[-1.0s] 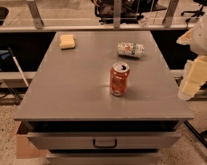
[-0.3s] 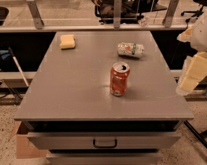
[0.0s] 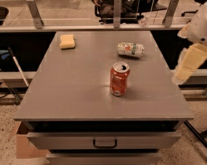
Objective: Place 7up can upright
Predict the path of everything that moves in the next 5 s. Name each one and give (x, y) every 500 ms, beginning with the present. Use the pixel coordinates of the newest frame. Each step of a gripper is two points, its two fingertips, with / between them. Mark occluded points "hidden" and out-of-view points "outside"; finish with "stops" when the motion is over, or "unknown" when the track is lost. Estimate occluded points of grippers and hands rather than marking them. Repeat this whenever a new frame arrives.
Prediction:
white and green 7up can: (131, 50) (131, 50) (131, 50) (131, 50) (131, 50) (131, 50) (131, 50) (130, 50) (130, 50) (131, 39) (129, 34)
robot gripper: (176, 82)/(179, 34) (164, 62)/(170, 27) (154, 55)/(160, 27) (137, 58)/(142, 34) (135, 58)/(141, 34) (129, 58)/(134, 35) (124, 60)/(129, 39) (122, 59)/(126, 42) (120, 59)/(124, 45) (121, 47)/(124, 35) (118, 39)/(121, 27)

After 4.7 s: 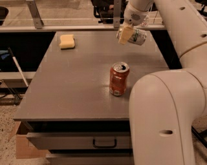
white and green 7up can: (132, 35) (128, 33) (126, 35) (125, 39) (127, 41) (131, 42) (134, 45) (136, 47) (138, 48) (140, 49) (140, 49)
robot gripper: (122, 43)/(124, 31) (117, 37)/(120, 24) (115, 36)/(118, 25) (115, 39)/(119, 28) (118, 40)/(122, 29) (123, 40)/(126, 30) (126, 42)/(129, 33) (129, 44)/(131, 35) (130, 46)/(135, 34) (135, 51)/(143, 33) (145, 55)/(157, 34)

